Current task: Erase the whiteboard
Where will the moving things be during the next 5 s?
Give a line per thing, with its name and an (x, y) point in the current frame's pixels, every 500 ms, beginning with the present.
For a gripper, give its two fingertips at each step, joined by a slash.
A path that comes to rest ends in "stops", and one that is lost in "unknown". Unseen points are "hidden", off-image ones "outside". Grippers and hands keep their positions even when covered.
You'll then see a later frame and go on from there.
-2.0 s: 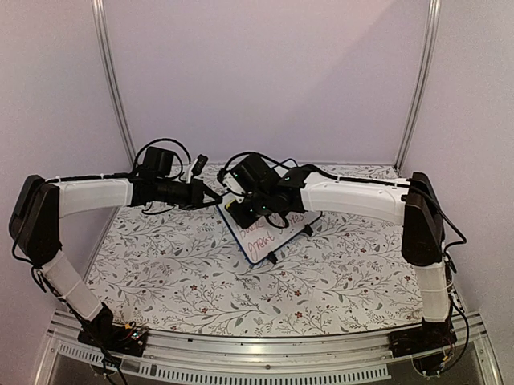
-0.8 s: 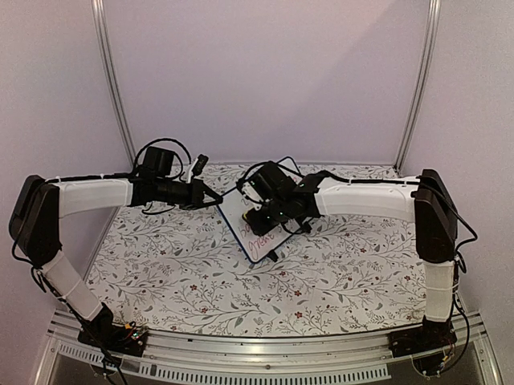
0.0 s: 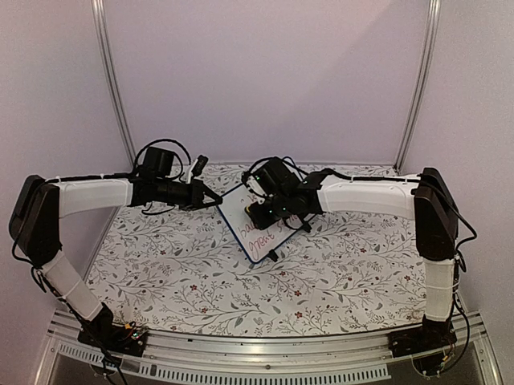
yellow and black eraser: (254, 215) (254, 214) (251, 211) (247, 205) (248, 216) (248, 227) (242, 217) (241, 225) (243, 231) (234, 218) (237, 222)
robot's right gripper: (254, 217)/(259, 214) (253, 217)/(259, 214) (250, 213)/(256, 210) (247, 206)/(254, 203) (245, 206)/(251, 202) (247, 230)/(252, 226) (238, 217)/(244, 213) (239, 224)/(244, 220) (241, 231)/(247, 227) (230, 213)/(236, 208) (239, 225)/(245, 220)

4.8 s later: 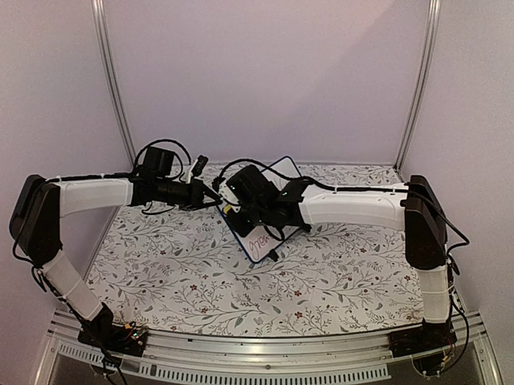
yellow and black eraser: (234, 219) (242, 228) (242, 212) (241, 200) (239, 203) (245, 201) (243, 203) (249, 198) (261, 194) (264, 209) (258, 200)
robot's right gripper: (233, 218)/(238, 213) (243, 228)/(248, 223) (245, 202)/(251, 198) (234, 204)/(240, 199) (232, 206)/(238, 202) (250, 198)/(256, 195) (241, 203)/(247, 199) (250, 197)/(256, 194) (260, 194)/(265, 191) (262, 210)/(268, 207) (255, 197)/(260, 194)

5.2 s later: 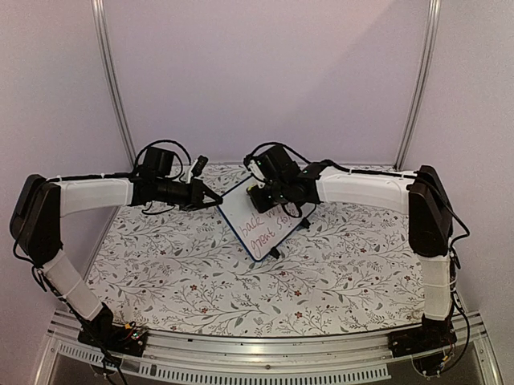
yellow and black eraser: (255, 197) (263, 208) (252, 197) (260, 209) (254, 198) (245, 190) (237, 188) (233, 187) (242, 202) (253, 210) (252, 197)
robot's right gripper: (255, 199)/(261, 196) (262, 210)/(268, 207) (251, 198)/(257, 195) (260, 211)/(266, 208) (254, 199)/(260, 196) (244, 191)/(250, 189) (235, 189)/(241, 189) (231, 189)/(236, 189) (238, 200)/(244, 200) (253, 211)/(258, 210) (252, 198)/(258, 196)

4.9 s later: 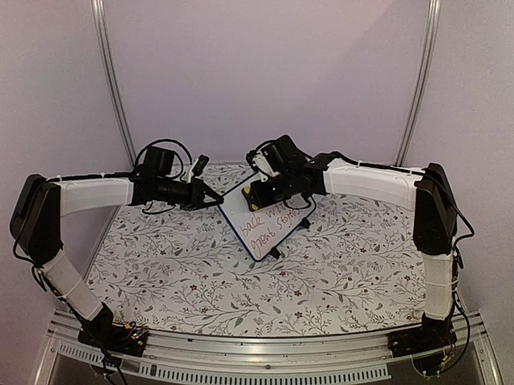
yellow and black eraser: (251, 197) (254, 199) (258, 205) (259, 194) (270, 211) (257, 192) (265, 202) (261, 190) (265, 194) (268, 196) (272, 199)
robot's right gripper: (251, 198)/(257, 196) (254, 198)/(260, 196) (259, 207)/(264, 205) (258, 192)/(264, 191) (269, 214)/(275, 212) (255, 189)/(261, 187) (265, 205)/(270, 203) (261, 188)/(267, 186) (265, 196)/(271, 194) (268, 196)/(274, 194) (266, 189)/(272, 187)

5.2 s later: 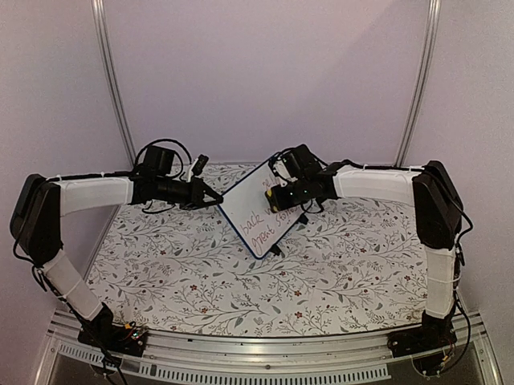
blue-framed whiteboard: (264, 205) (264, 205) (264, 205) (264, 204) (263, 203) (263, 203) (263, 203) (263, 203) (262, 204) (257, 209) (253, 214)
yellow and black eraser: (273, 200) (270, 196) (266, 190) (271, 197) (270, 193) (275, 193) (281, 174) (284, 178) (284, 179) (285, 182) (286, 184)
robot's left gripper: (221, 201)/(222, 200) (221, 201)/(222, 200) (220, 201)/(222, 200) (220, 200)/(222, 200) (220, 200)/(222, 199) (213, 196)/(225, 191) (219, 173)/(235, 168) (233, 189)/(246, 186) (239, 189)/(245, 189) (237, 194)/(239, 194) (229, 202)/(230, 202)
robot's right gripper: (272, 201)/(278, 199) (270, 197)/(276, 195) (265, 192)/(271, 190) (272, 202)/(278, 201) (267, 189)/(272, 188) (274, 196)/(280, 195) (281, 174)/(287, 173) (284, 179)/(290, 177) (285, 180)/(291, 179) (286, 185)/(292, 183) (286, 184)/(291, 183)

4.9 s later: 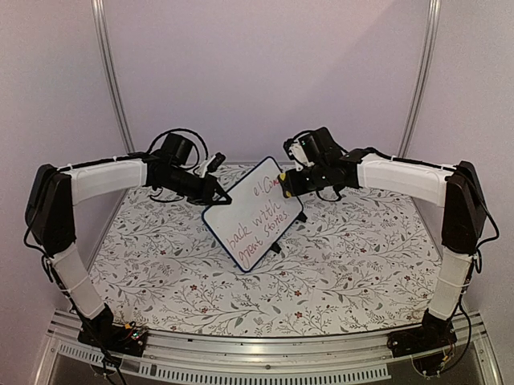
blue-framed whiteboard: (253, 214) (253, 209) (253, 203) (265, 208) (272, 220) (273, 226) stops
yellow and black eraser: (286, 184) (281, 181) (276, 178) (280, 174) (282, 178) (283, 182) (290, 195) (288, 201) (286, 205) (289, 217) (284, 210)
black whiteboard stand: (277, 220) (278, 221) (279, 222) (281, 223) (291, 233) (292, 242) (295, 241) stops
robot's left gripper: (229, 202)/(230, 202) (231, 205)/(232, 205) (232, 184)/(233, 183) (245, 190)/(246, 190) (249, 203)/(250, 203) (250, 206)/(251, 206) stops
robot's right gripper: (286, 185)/(292, 183) (273, 179)/(279, 178) (275, 178)/(281, 177) (281, 174)/(286, 173) (282, 178)/(288, 177) (282, 182)/(288, 181) (289, 197)/(295, 195) (287, 202)/(292, 201) (283, 207)/(289, 205) (289, 219)/(294, 217) (282, 212)/(288, 210)

